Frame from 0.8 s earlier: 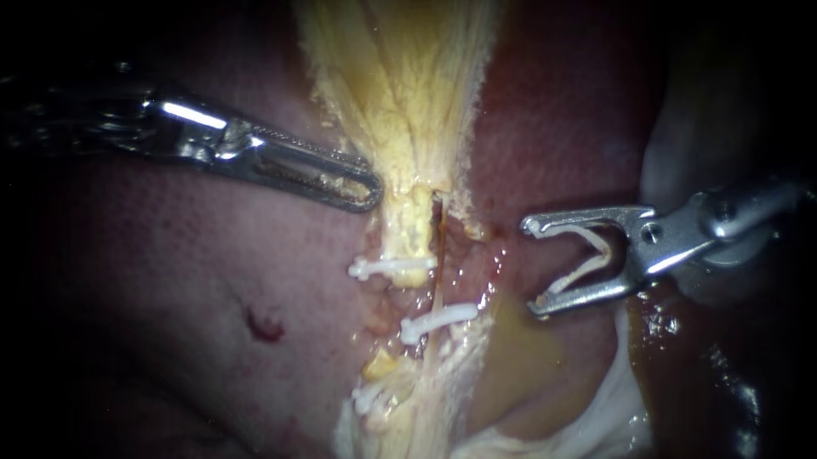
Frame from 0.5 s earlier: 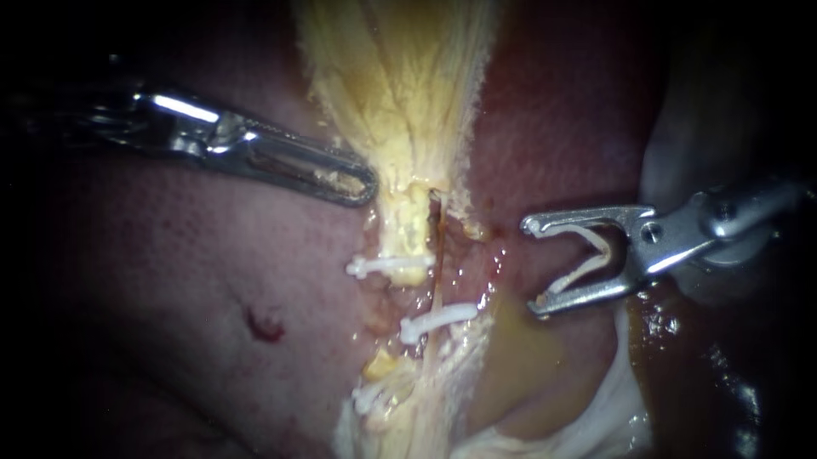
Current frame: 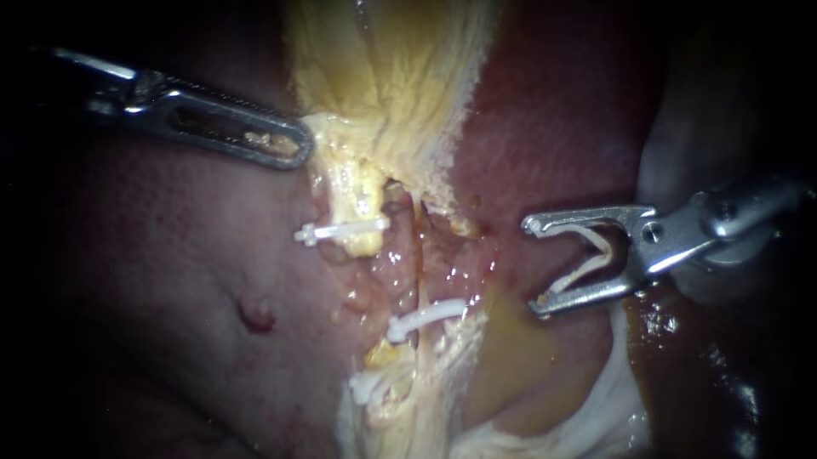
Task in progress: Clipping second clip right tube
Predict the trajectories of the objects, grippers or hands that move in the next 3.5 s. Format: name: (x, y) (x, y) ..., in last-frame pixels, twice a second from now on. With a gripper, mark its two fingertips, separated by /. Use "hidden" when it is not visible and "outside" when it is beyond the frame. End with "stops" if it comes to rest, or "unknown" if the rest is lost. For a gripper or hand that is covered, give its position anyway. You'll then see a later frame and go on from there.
white surgical clip: (574, 259) (526, 277) (483, 288) (453, 302) (424, 316) (425, 337) (431, 342) (435, 332)
right gripper: (526, 226)/(532, 309) (481, 246)/(485, 329) (444, 263)/(446, 330) (411, 278)/(415, 344) (378, 293)/(384, 357) (371, 318)/(393, 382) (378, 325)/(404, 381) (382, 335)/(393, 358)

